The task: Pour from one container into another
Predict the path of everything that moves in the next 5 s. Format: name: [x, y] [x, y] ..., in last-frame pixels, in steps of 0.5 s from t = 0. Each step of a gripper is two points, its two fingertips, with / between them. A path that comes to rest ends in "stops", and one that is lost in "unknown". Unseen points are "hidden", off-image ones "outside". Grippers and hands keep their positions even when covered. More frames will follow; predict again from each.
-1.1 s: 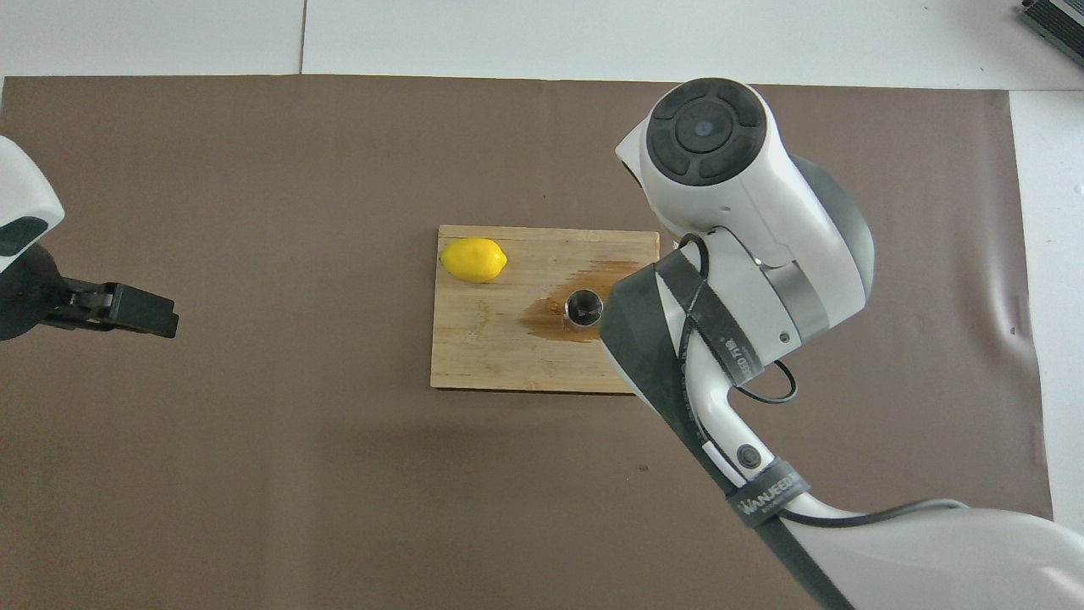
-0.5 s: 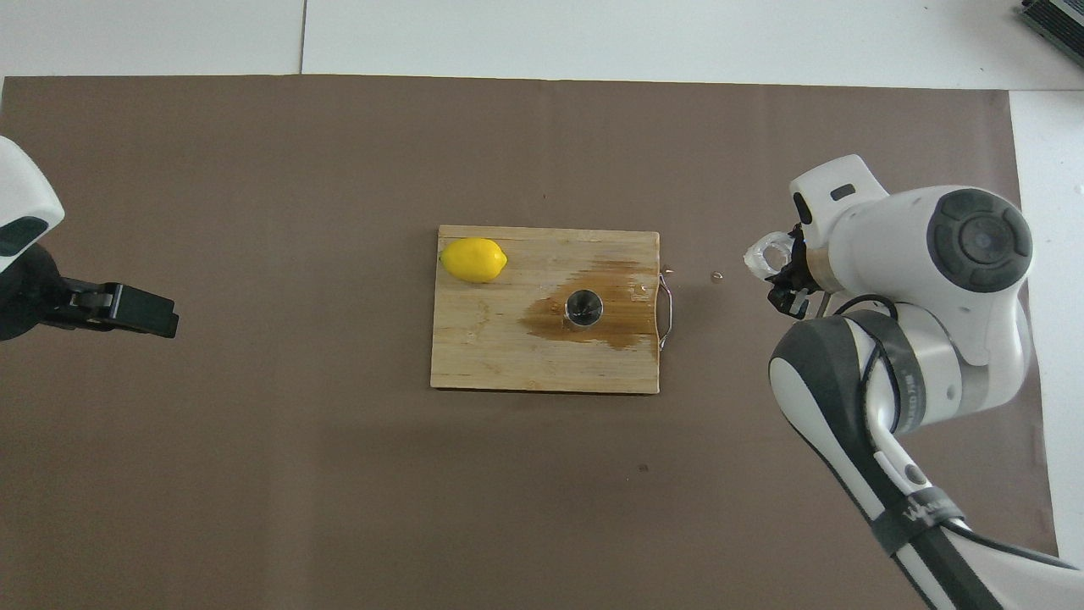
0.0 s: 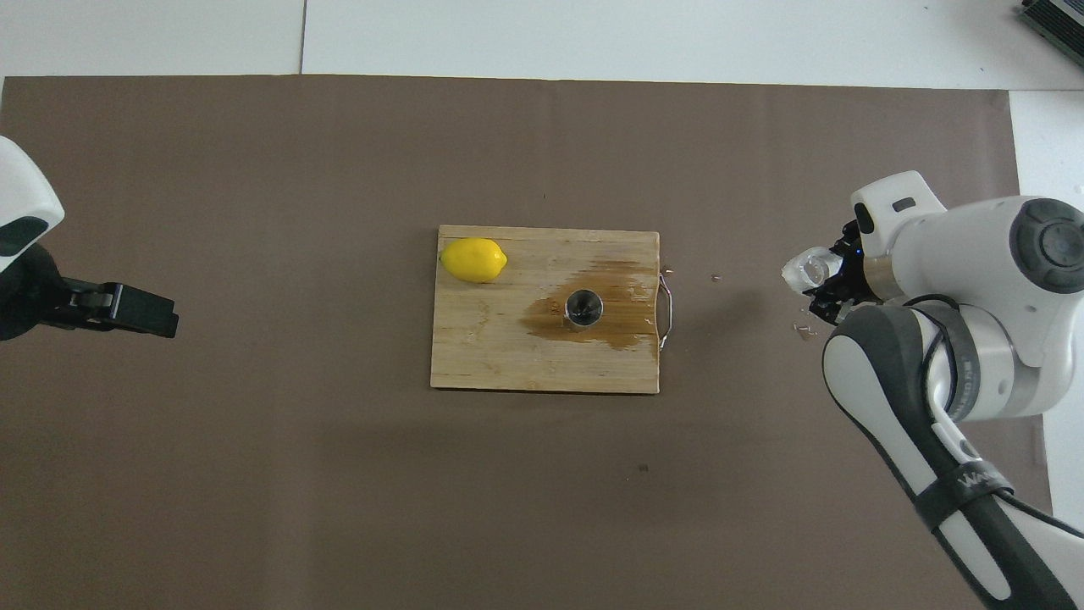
small clear glass: [811, 271] [813, 288] [820, 292] stops
robot's right gripper: [823, 255]/[809, 288] [824, 274]/[812, 305] [835, 283]/[825, 313] [832, 280]/[823, 310] [837, 279]/[827, 309] [837, 279]/[827, 309] [834, 277]/[822, 311] [838, 273]/[820, 322] [859, 273]/[840, 327] [937, 242]/[901, 296] [1003, 233]/[940, 264]

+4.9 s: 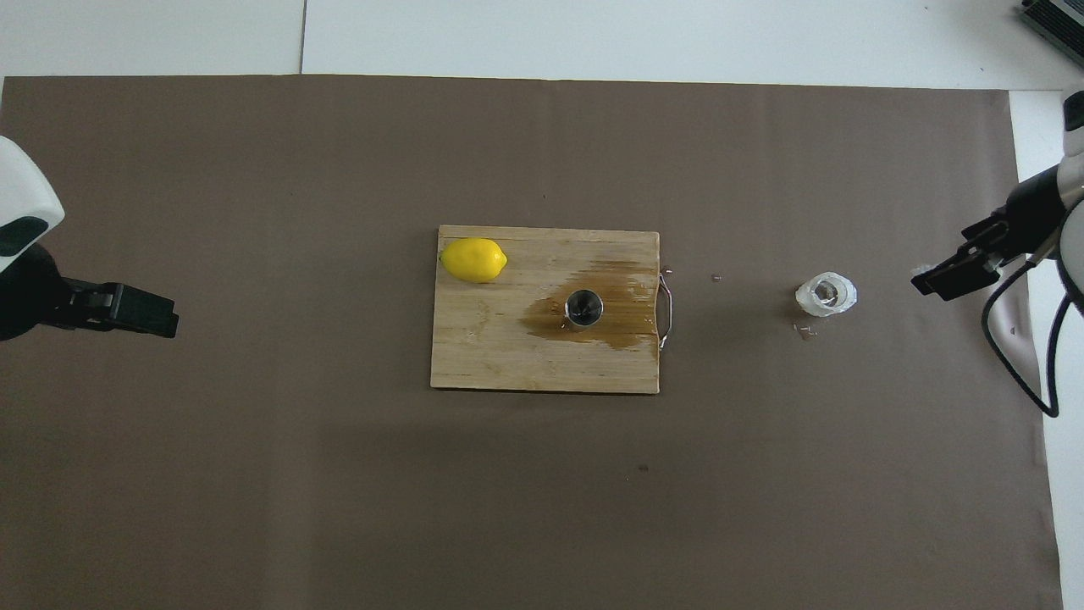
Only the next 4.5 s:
robot's right gripper: [991, 234]/[933, 270] [1073, 256]/[1000, 269] outside/[1057, 311] [1064, 317]/[985, 328] [1051, 301]/[971, 311] [1046, 287]/[963, 295] [1069, 271]/[981, 276] [1068, 277]/[978, 265] outside/[994, 262] outside/[993, 262]

